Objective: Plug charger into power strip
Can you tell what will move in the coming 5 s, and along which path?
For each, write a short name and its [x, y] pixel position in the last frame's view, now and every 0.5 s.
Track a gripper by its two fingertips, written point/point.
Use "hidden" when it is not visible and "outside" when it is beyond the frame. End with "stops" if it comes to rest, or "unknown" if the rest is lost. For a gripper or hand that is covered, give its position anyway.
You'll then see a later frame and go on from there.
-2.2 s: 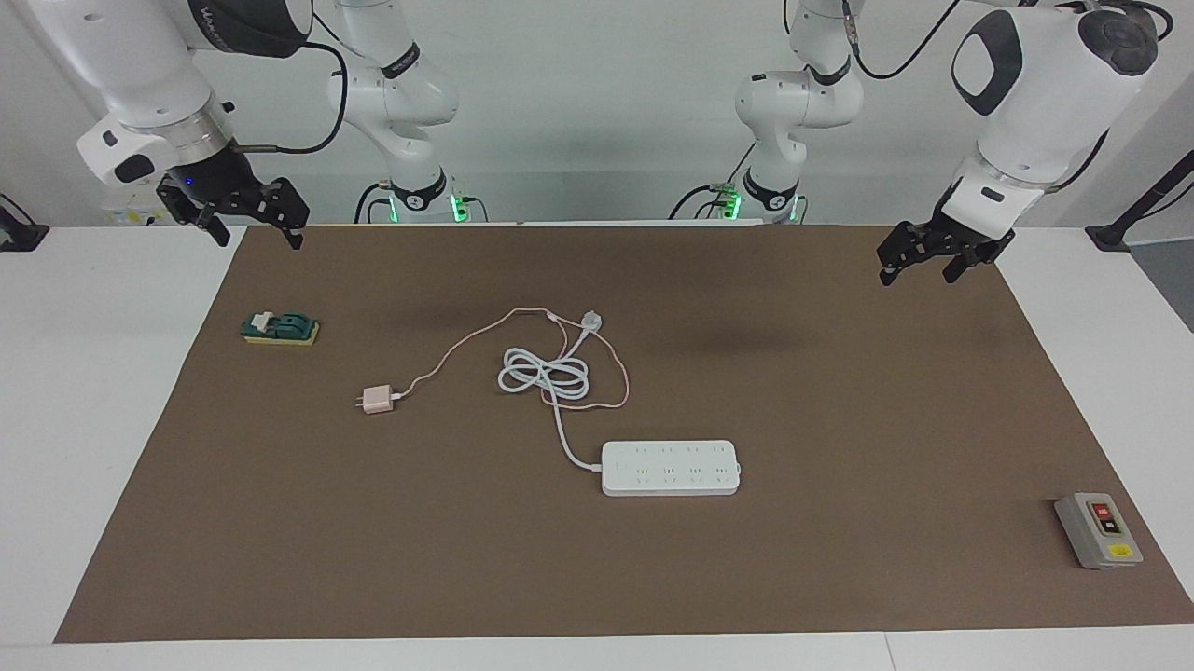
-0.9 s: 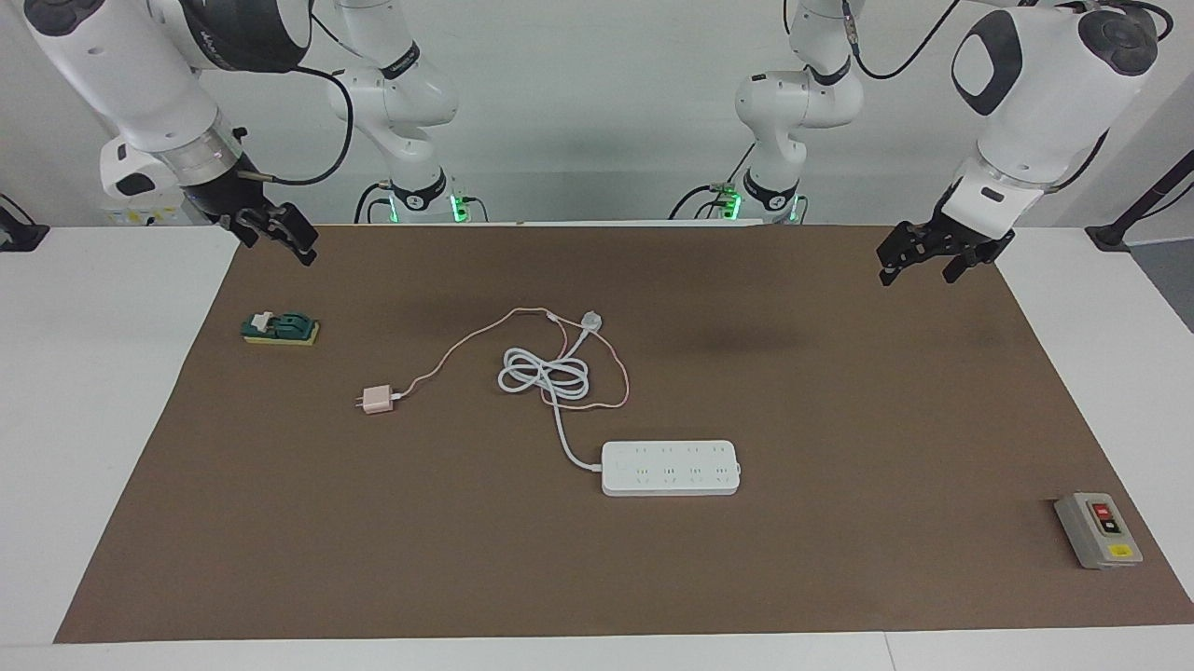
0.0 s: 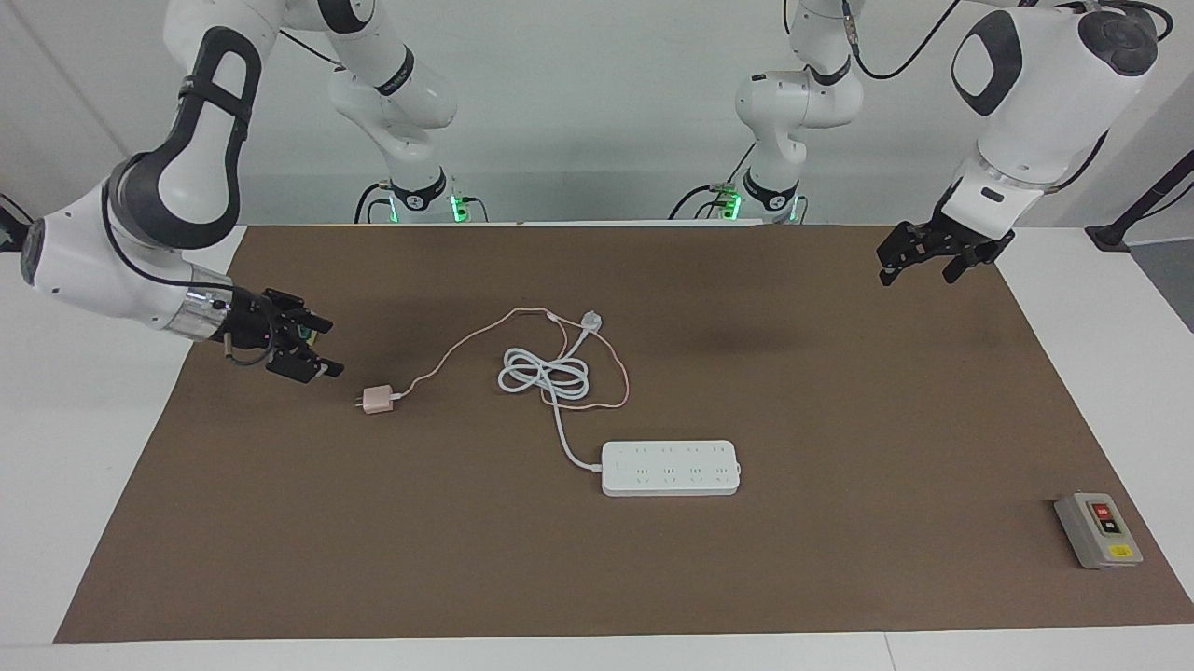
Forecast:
pink charger with cable: [377, 399] [377, 399] [377, 399] [377, 399] [377, 399] [379, 403] [390, 395] [420, 365] [482, 326] [579, 304] [620, 303]
robot's right gripper: [329, 329]/[340, 369] [361, 361]/[367, 404] [372, 371]/[378, 416] [375, 379]/[381, 420] [374, 387]/[378, 424] [378, 397]/[380, 419] [387, 394]/[389, 416] [414, 356]/[418, 379] [479, 311]/[484, 337] [578, 296]/[582, 323] [614, 295]/[619, 321]

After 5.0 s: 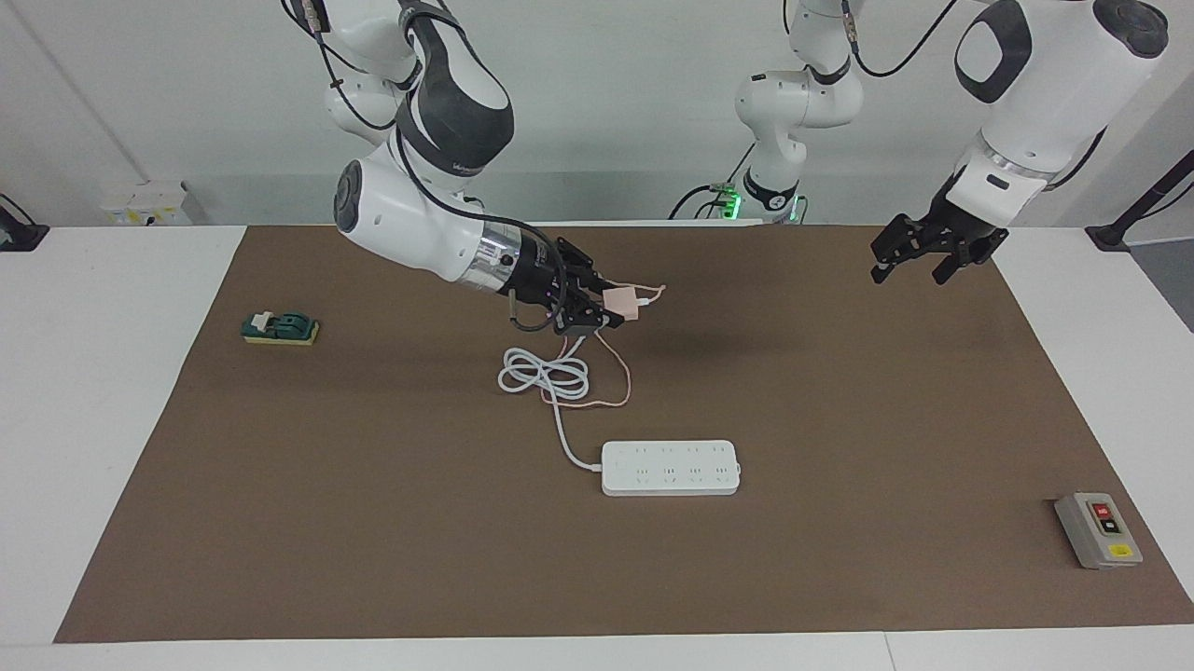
pink charger with cable: [619, 302] [621, 324] [642, 331] [655, 338] [671, 338] [681, 335] stops
robot's left gripper: [880, 277]/[937, 277] [839, 282]/[870, 299] [797, 312]/[801, 334] [759, 327]/[749, 353] [733, 328]/[723, 361] [723, 319]/[713, 356] [717, 316]/[707, 354] [707, 307]/[698, 346] [707, 304]/[699, 342] [705, 309]/[699, 346] [702, 315]/[697, 351]
robot's right gripper: [613, 295]/[618, 321] [615, 315]/[618, 342] [639, 323]/[643, 349] [650, 330]/[653, 356] [663, 333]/[667, 359] [675, 326]/[680, 351] stops

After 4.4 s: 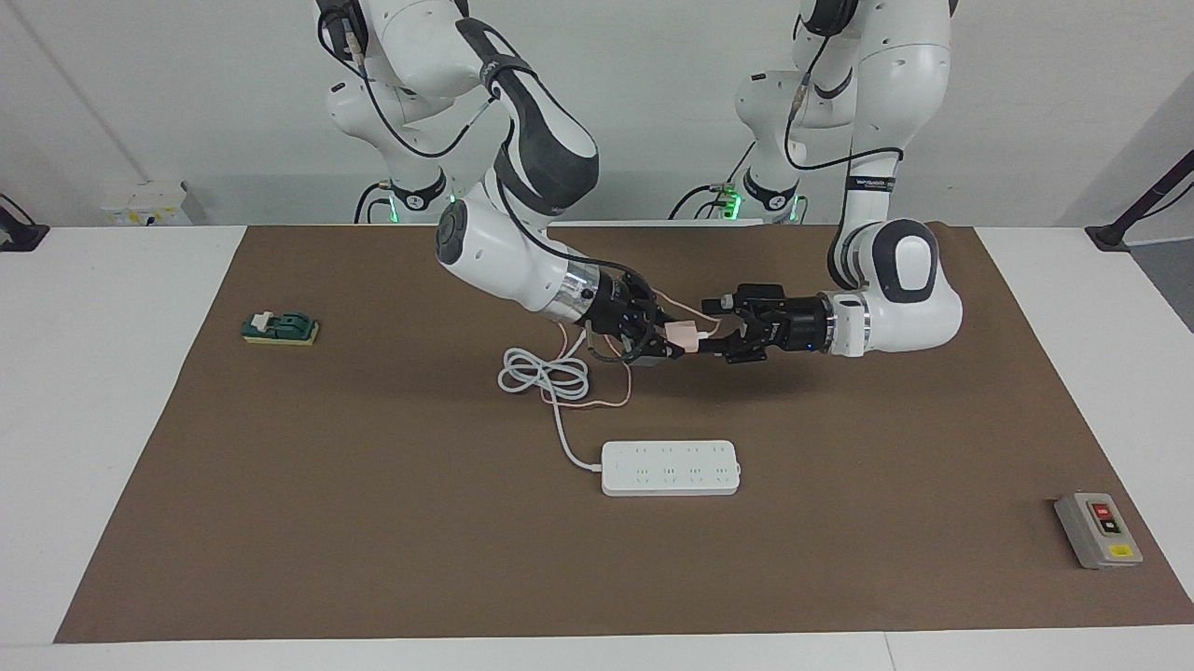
pink charger with cable: [681, 335] [682, 335] [683, 335] [683, 336] [685, 340] [712, 367] [747, 379] [793, 381] [810, 389] [835, 398] [883, 401]
robot's left gripper: [706, 309]/[700, 346] [702, 315]/[697, 351] [689, 318]/[686, 345] [682, 326]/[681, 338] [683, 329]/[683, 341] [711, 357]/[713, 368] [741, 369]/[749, 376] [791, 370]/[805, 374] [803, 374]/[822, 376] [823, 394]/[841, 395] [875, 396]/[887, 391]
robot's right gripper: [674, 327]/[679, 352] [675, 327]/[680, 352] [675, 327]/[680, 352] [675, 327]/[680, 352] [668, 315]/[673, 367] [645, 328]/[645, 383] [562, 334]/[556, 387] [495, 317]/[517, 356] [395, 315]/[447, 330] [271, 290]/[341, 285] [241, 223]/[314, 220]

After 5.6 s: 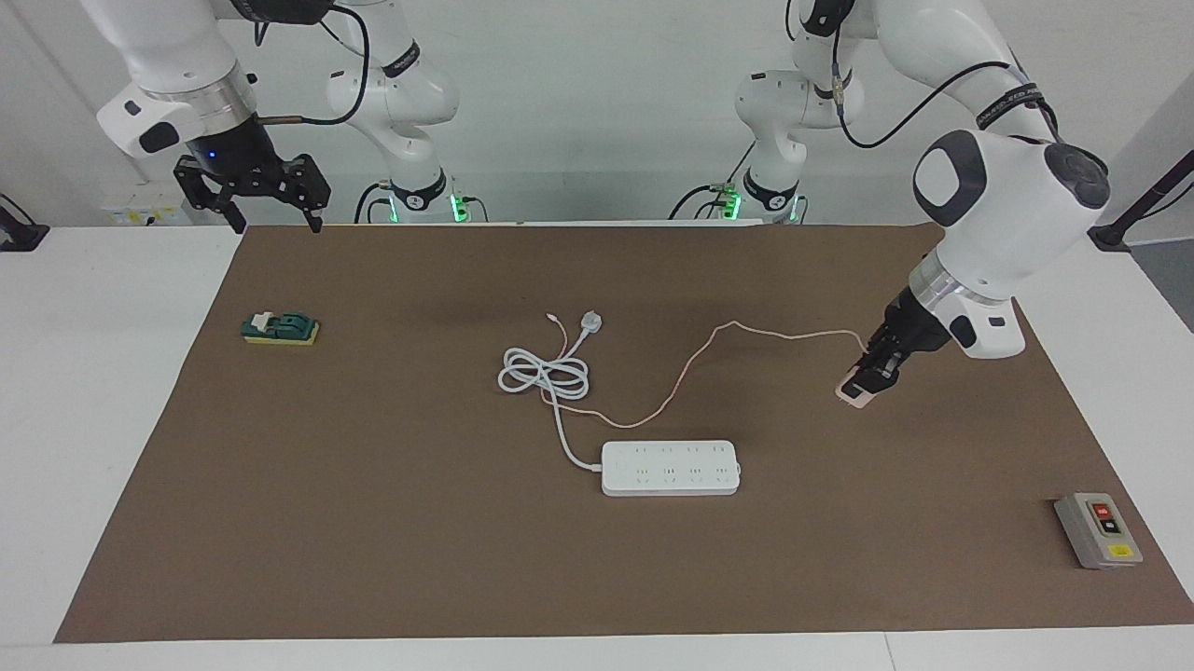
pink charger with cable: [856, 390] [846, 382] [824, 377] [782, 377] [758, 402] [746, 424] [735, 433] [729, 439] stops
robot's left gripper: [848, 390]/[853, 377] [846, 387]/[846, 371] [825, 383]/[821, 367] [778, 384]/[773, 367] [753, 417]/[747, 400] [749, 436]/[743, 419] [732, 443]/[727, 426] [730, 448]/[724, 431] [730, 452]/[724, 435] stops

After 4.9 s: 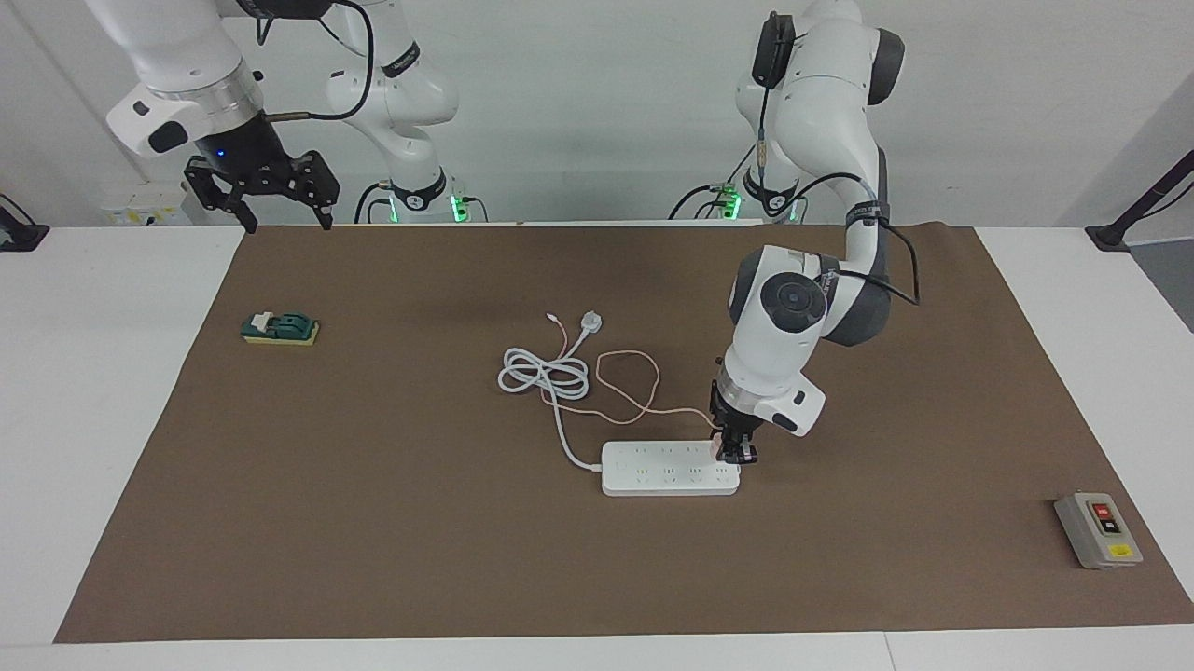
robot's left gripper: [724, 456]/[719, 440] [724, 457]/[718, 441] [723, 457]/[719, 440] [721, 454]/[718, 438] [720, 452]/[718, 435] [717, 450]/[715, 434] [717, 451]/[715, 434] [717, 452]/[714, 435] [717, 452]/[714, 436] [722, 458]/[719, 432] [752, 450]/[746, 414]

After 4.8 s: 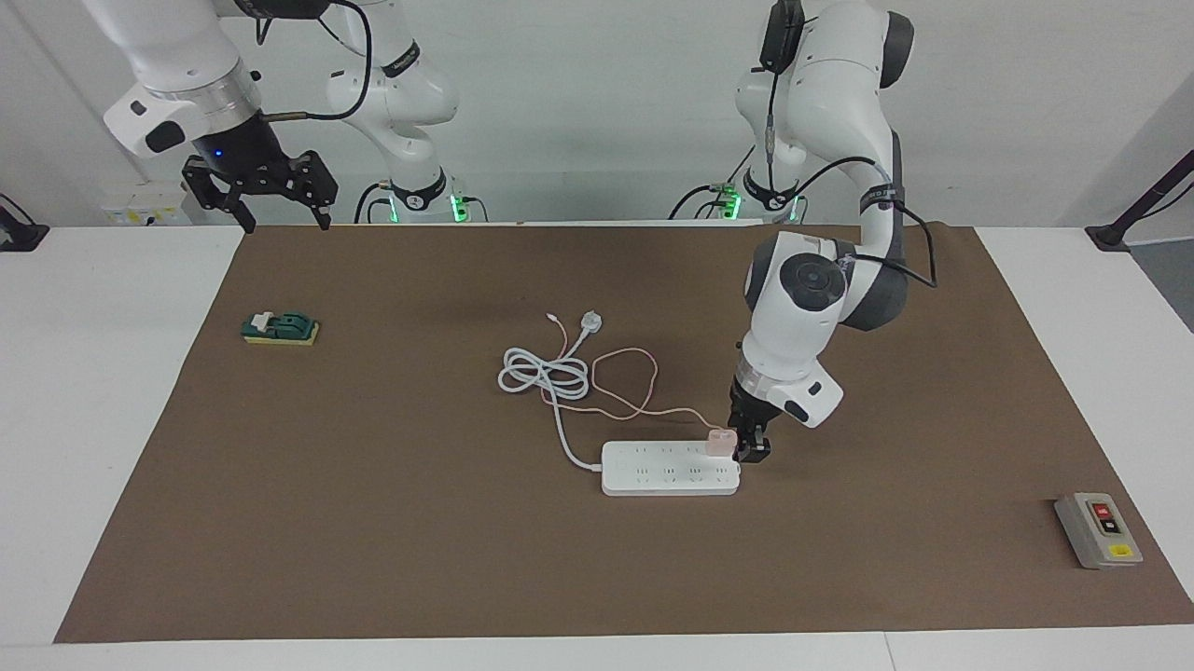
robot's left gripper: [741, 457]/[735, 426] [758, 428]/[758, 392] [811, 376]/[830, 347] [875, 336]/[912, 323] [866, 312]/[926, 307] [869, 297]/[934, 298] [888, 277]/[951, 276] [906, 273]/[968, 270] stops

